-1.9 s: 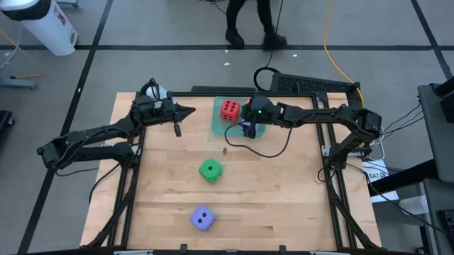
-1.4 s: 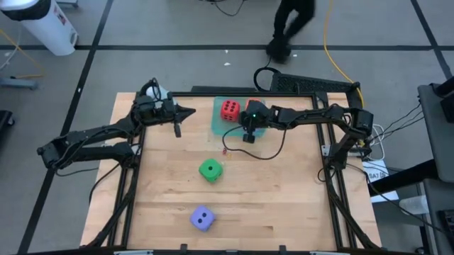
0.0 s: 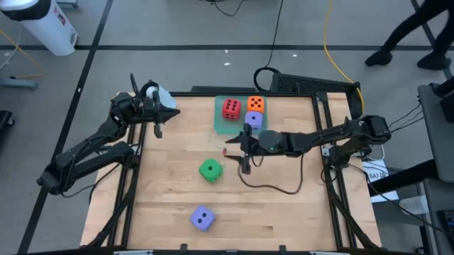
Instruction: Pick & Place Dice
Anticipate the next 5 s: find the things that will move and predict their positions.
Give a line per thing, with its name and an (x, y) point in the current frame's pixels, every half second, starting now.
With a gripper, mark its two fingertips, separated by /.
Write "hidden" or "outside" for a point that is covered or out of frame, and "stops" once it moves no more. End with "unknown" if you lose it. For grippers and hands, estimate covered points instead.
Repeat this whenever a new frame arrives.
large green die: (210, 170) (210, 170) (210, 170) (210, 170) (210, 170) (210, 170) (210, 170) (211, 172) (213, 170) (218, 164) (219, 164)
robot's left gripper: (180, 111)/(180, 111) (180, 109)/(180, 109) (183, 106)/(183, 108) (201, 127)/(200, 138) (214, 150)/(211, 169) (219, 162)/(209, 180) (218, 162)/(205, 177) (218, 162)/(204, 175) (217, 165)/(204, 178) (222, 158)/(209, 172) (227, 150)/(214, 164)
robot's right gripper: (224, 154)/(225, 141) (235, 157)/(235, 157) (255, 150)/(255, 150) (266, 136)/(266, 135) (265, 141)/(265, 140) stops

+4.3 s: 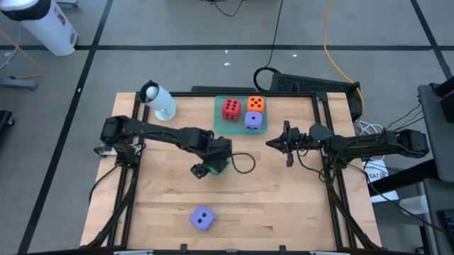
robot's left gripper: (222, 157)/(209, 171) (225, 155)/(212, 169) (226, 148)/(214, 162) (226, 162)/(214, 176) (225, 157)/(215, 174) (221, 151)/(212, 168) (216, 150)/(215, 167) (216, 153)/(215, 170) (215, 155)/(213, 171) (216, 150)/(212, 167) (215, 141)/(213, 159)

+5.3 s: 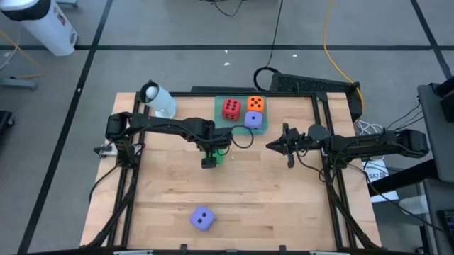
robot's left gripper: (211, 142)/(212, 160) (216, 143)/(216, 160) (214, 146)/(214, 163) (216, 150)/(217, 167) (215, 146)/(216, 162) (213, 150)/(214, 161) (213, 155)/(213, 170) (210, 151)/(206, 170) (204, 143)/(210, 160) (206, 148)/(213, 162) (206, 148)/(214, 163)

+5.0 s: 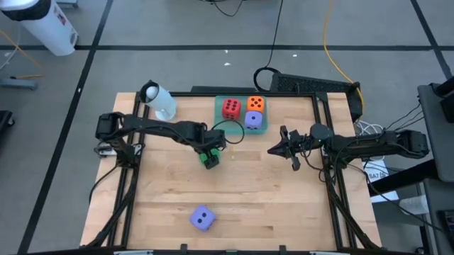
large green die: (209, 156) (209, 164) (207, 174) hidden (206, 182) (206, 183) (206, 183) (205, 184) (207, 184) (208, 183) (210, 167)
robot's left gripper: (206, 148)/(214, 163) (207, 153)/(211, 170) (208, 159)/(210, 177) (214, 168)/(215, 182) (217, 169)/(217, 185) (211, 170)/(209, 189) (212, 172)/(198, 187) (213, 173)/(198, 186) (214, 176)/(199, 188) (214, 180)/(200, 192) (217, 157)/(208, 173)

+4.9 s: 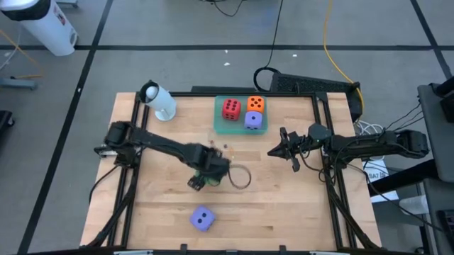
large green die: (209, 177) (218, 125) (219, 108) (225, 109) (231, 111) (232, 119) (229, 127) stops
robot's left gripper: (215, 165)/(205, 180) (220, 109)/(220, 127) (217, 95)/(217, 112) (226, 92)/(225, 109) (231, 100)/(231, 118) (231, 113)/(230, 130) (232, 118)/(231, 134) (231, 117)/(230, 133) (232, 117)/(232, 134) (232, 115)/(231, 132) (237, 118)/(235, 135)
robot's right gripper: (267, 153)/(267, 153) (267, 153)/(267, 153) (267, 153)/(267, 153) (266, 147)/(266, 146) (266, 147)/(266, 146) (266, 147)/(266, 147) (265, 140)/(265, 140) (258, 131)/(258, 131) (242, 127)/(242, 127) (234, 124)/(234, 124) (234, 124)/(234, 124)

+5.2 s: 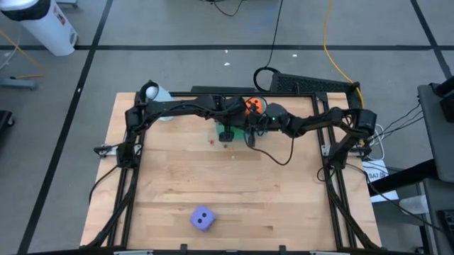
robot's left gripper: (237, 117)/(235, 135) (237, 116)/(236, 134) (237, 118)/(236, 135) (235, 115)/(234, 133) (238, 114)/(236, 132) (240, 115)/(239, 133) (245, 118)/(242, 136) (248, 115)/(246, 133) (242, 110)/(240, 128) (248, 120)/(243, 138) (250, 115)/(247, 133)

